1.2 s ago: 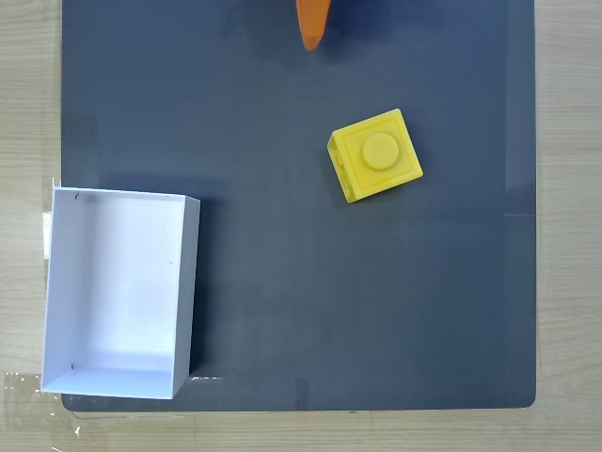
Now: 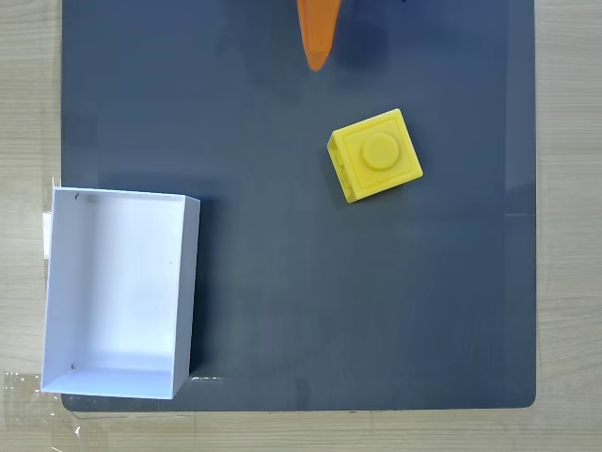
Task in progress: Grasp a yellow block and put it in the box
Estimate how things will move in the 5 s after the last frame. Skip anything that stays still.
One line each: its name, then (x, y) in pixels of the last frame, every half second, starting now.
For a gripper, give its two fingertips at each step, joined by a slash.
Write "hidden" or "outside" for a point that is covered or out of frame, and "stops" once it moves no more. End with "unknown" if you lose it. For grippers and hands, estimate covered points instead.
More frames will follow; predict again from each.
yellow block: (374, 156) (374, 156) (374, 156) (374, 156) (372, 154) (282, 197) (170, 250) (57, 304) (114, 313) (117, 329) (118, 325)
gripper: (314, 68)/(315, 70) (336, 79)/(339, 84) (336, 95)/(388, 178) (349, 131)/(399, 204) (353, 138)/(387, 188) (367, 177)/(397, 216) (147, 280)/(144, 334) (75, 289)/(51, 336) (126, 287)/(110, 334) (132, 266)/(102, 360) (232, 110)/(229, 116)

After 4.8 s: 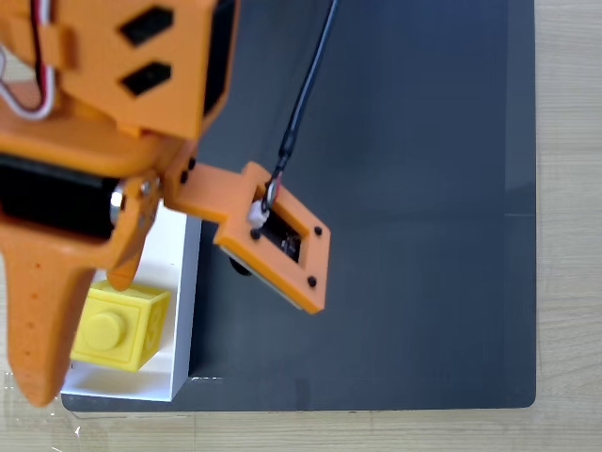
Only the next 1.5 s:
gripper: (125, 272)/(89, 341) outside (309, 39)/(309, 40) (308, 46)/(308, 47)

